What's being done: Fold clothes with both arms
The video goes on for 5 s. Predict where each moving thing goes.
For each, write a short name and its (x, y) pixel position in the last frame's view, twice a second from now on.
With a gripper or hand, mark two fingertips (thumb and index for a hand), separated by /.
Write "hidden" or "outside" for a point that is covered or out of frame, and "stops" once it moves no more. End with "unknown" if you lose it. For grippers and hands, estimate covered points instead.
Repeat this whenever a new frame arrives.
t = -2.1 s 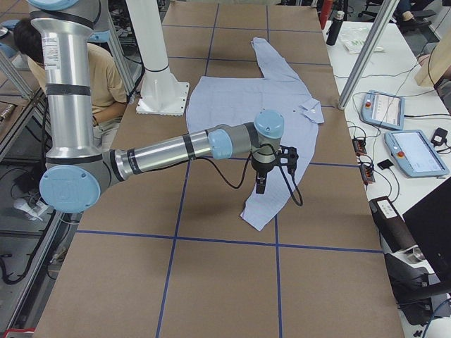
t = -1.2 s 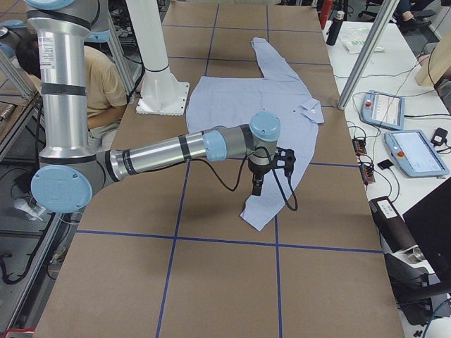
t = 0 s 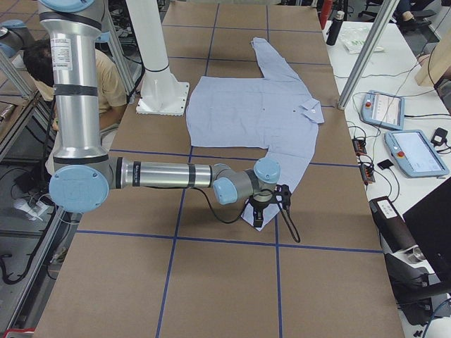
light blue shirt: (259, 124) (259, 124) (259, 124) (259, 124) (259, 124) (259, 123) (259, 123) (259, 121) (258, 116) (257, 111) (256, 110)
hand on the left: (58, 128)/(56, 131) (61, 127)/(57, 130) (64, 125)/(59, 130) (66, 124)/(60, 129) (66, 122)/(61, 128) (65, 121)/(60, 127) (64, 121)/(58, 127) (62, 121)/(57, 127) (64, 123)/(58, 129) (65, 126)/(60, 132) (64, 130)/(58, 135)
hand on the right: outside outside outside outside outside outside outside outside outside (64, 88)/(60, 94) (57, 103)/(53, 108)
robot's right gripper: (255, 203)/(256, 224) (264, 208)/(261, 226) (265, 213)/(262, 228) (263, 217)/(261, 230) (261, 220)/(259, 232) (261, 223)/(259, 230) (264, 224)/(263, 224) (274, 198)/(274, 199) (285, 141)/(285, 141) (292, 105)/(292, 106) (292, 88)/(292, 88)

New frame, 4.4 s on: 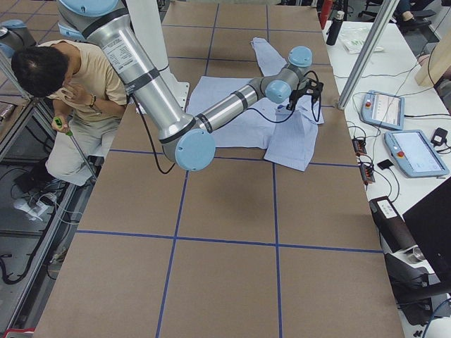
green-handled metal stick: (76, 148) (77, 151) (78, 153) (80, 156) (80, 160) (80, 164) (81, 165) (81, 163) (82, 162) (80, 168) (83, 163)
hand on the left: (66, 125)/(60, 131) (64, 129)/(58, 135) (62, 133)/(57, 138) (61, 137)/(55, 142) (66, 134)/(61, 139) (71, 130)/(67, 136) (73, 129)/(69, 134) (72, 130)/(69, 135) (72, 131)/(68, 137) (72, 137)/(68, 143) (72, 134)/(68, 140)
hand on the right: (65, 86)/(61, 92) (58, 100)/(54, 105) (51, 115)/(48, 119) (44, 129)/(42, 133) (49, 125)/(48, 131) (55, 121)/(54, 129) (57, 119)/(57, 128) (57, 120)/(56, 130) (56, 122)/(55, 131) (56, 128)/(56, 137) (55, 127)/(53, 134)
robot's left gripper: outside outside outside outside outside outside outside (266, 1)/(262, 5) (269, 27)/(266, 32) (266, 35)/(264, 38) (264, 37)/(262, 40)
robot's right gripper: (292, 110)/(292, 110) (292, 91)/(291, 91) (288, 80)/(288, 80) (284, 77)/(284, 77) (282, 75)/(282, 75) (287, 73)/(285, 77) (290, 65)/(285, 76) (288, 68)/(282, 82) (286, 78)/(279, 92) stops

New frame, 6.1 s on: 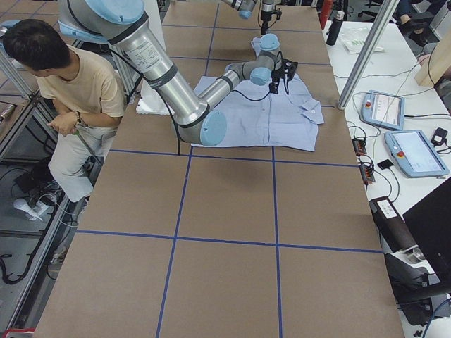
hand on the right: (52, 123)/(48, 125) (54, 118)/(51, 122) (57, 114)/(54, 118) (55, 113)/(52, 118) (53, 113)/(50, 118) (52, 110)/(49, 115) (55, 99)/(51, 104) (59, 88)/(52, 94) stops
robot's left gripper: (263, 38)/(262, 41) (263, 38)/(262, 41) (263, 39)/(262, 41) (263, 39)/(262, 42) (262, 41)/(262, 41) (263, 41)/(263, 41) (267, 37)/(267, 37) (274, 36)/(274, 36) (271, 52)/(271, 52) (280, 70)/(280, 70) (289, 80)/(289, 80)
robot's right gripper: (283, 79)/(277, 93) (283, 80)/(276, 94) (283, 81)/(276, 95) (282, 81)/(276, 95) (282, 81)/(276, 95) (282, 79)/(276, 94) (282, 85)/(275, 100) (285, 99)/(279, 115) (287, 114)/(282, 130) (287, 134)/(283, 152) (286, 146)/(282, 164)

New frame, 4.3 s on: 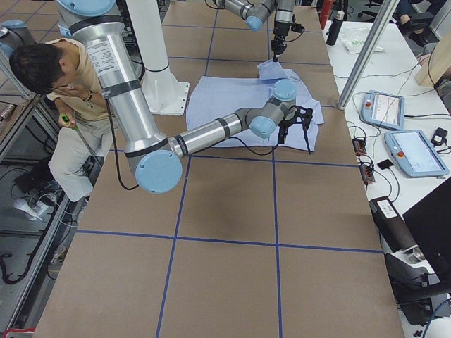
hand on the right: (61, 86)/(54, 91) (61, 87)/(54, 92) (62, 88)/(54, 92) outside outside outside outside (68, 115)/(65, 124) (60, 114)/(58, 122) (53, 114)/(52, 120) (56, 114)/(55, 123)
robot's left gripper: (275, 62)/(275, 62) (285, 76)/(285, 76) (290, 86)/(290, 86) (285, 94)/(285, 94) (283, 100)/(284, 100) (283, 102)/(283, 102) (280, 103)/(283, 104) (276, 98)/(284, 98) (264, 77)/(270, 76) (258, 52)/(261, 49) (255, 43)/(258, 40)
robot's right gripper: (288, 124)/(283, 142) (286, 143)/(283, 161) (286, 146)/(282, 164) (287, 146)/(283, 165) (289, 148)/(284, 167) (289, 149)/(284, 168) (288, 149)/(284, 168) (282, 131)/(275, 148) (255, 109)/(245, 124) (221, 112)/(209, 123) (206, 128)/(195, 137)

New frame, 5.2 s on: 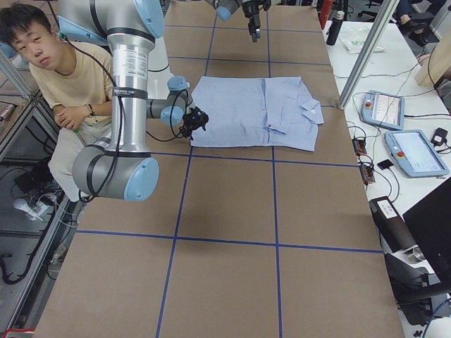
hand on the right: (58, 115)/(56, 124) (61, 115)/(60, 125) (64, 116)/(63, 125) (66, 116)/(66, 125) (67, 114)/(67, 124) (63, 111)/(63, 121) (60, 109)/(60, 119) stops
robot's right gripper: (204, 131)/(193, 140) (202, 134)/(190, 143) (201, 136)/(190, 144) (201, 138)/(190, 145) (200, 139)/(190, 146) (199, 140)/(191, 145) (195, 143)/(195, 143) (195, 141)/(193, 143) (199, 137)/(186, 146) (198, 139)/(185, 147) (195, 142)/(189, 146)

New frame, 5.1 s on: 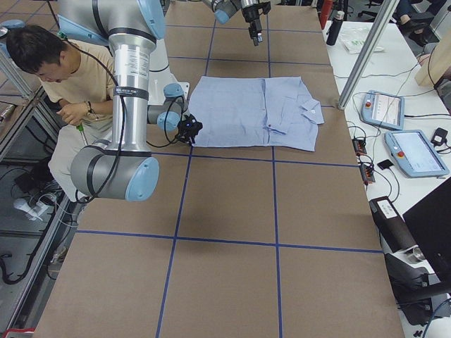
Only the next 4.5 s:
green-handled metal stick: (88, 151) (87, 150) (87, 149) (86, 148) (88, 145) (90, 142) (91, 141) (90, 144) (89, 147) (88, 150)
hand on the left: (76, 118)/(72, 125) (74, 119)/(70, 125) (72, 119)/(68, 125) (71, 119)/(66, 125) (72, 121)/(68, 127) (73, 123)/(69, 129) (75, 125)/(70, 130) (74, 126)/(70, 131) stops
hand on the right: (61, 111)/(59, 118) (57, 111)/(56, 119) (54, 111)/(53, 119) (50, 111)/(50, 119) (54, 115)/(54, 123) (59, 120)/(58, 128) (62, 123)/(61, 132) (60, 124)/(60, 132) stops
robot's left gripper: (257, 47)/(260, 43) (257, 46)/(260, 42) (246, 49)/(249, 45) (221, 54)/(224, 54) (205, 64)/(208, 67) (204, 72)/(207, 76) (204, 73)/(206, 77) (202, 75)/(205, 79) stops
robot's right gripper: (194, 143)/(191, 145) (191, 142)/(191, 142) (191, 137)/(191, 137) stops

